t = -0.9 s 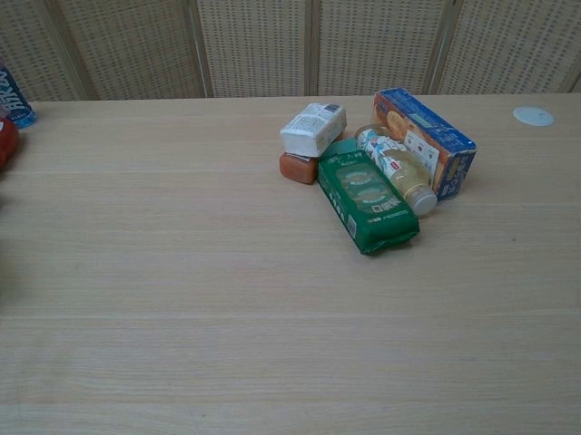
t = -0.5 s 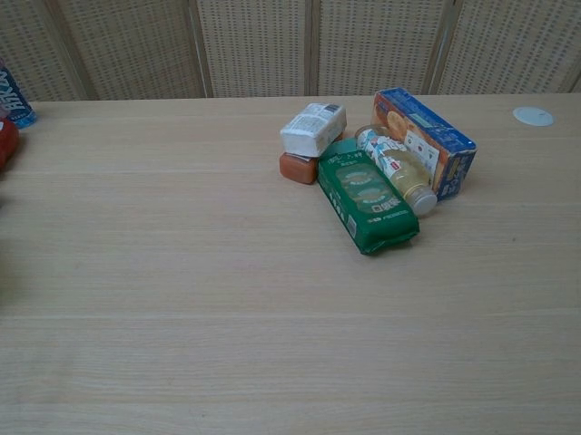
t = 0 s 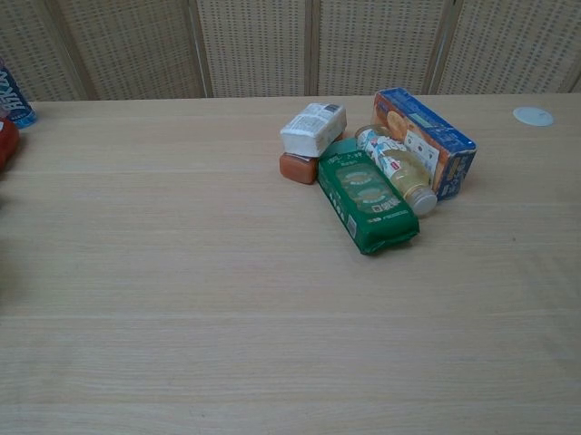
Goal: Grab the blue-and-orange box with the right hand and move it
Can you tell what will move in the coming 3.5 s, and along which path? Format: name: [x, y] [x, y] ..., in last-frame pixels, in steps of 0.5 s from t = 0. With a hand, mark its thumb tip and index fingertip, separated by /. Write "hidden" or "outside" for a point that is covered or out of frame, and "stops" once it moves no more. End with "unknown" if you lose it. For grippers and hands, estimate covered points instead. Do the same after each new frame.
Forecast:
blue-and-orange box: [424, 142] [424, 142] [424, 142] [424, 142] [424, 142] [424, 142] [427, 138] [426, 95]
right robot hand: outside [505, 166]/[497, 84] [434, 159]/[443, 92] [428, 150]/[449, 95] [420, 149]/[446, 91] [422, 160]/[438, 116] [430, 144]/[445, 110] [430, 98]/[450, 61]

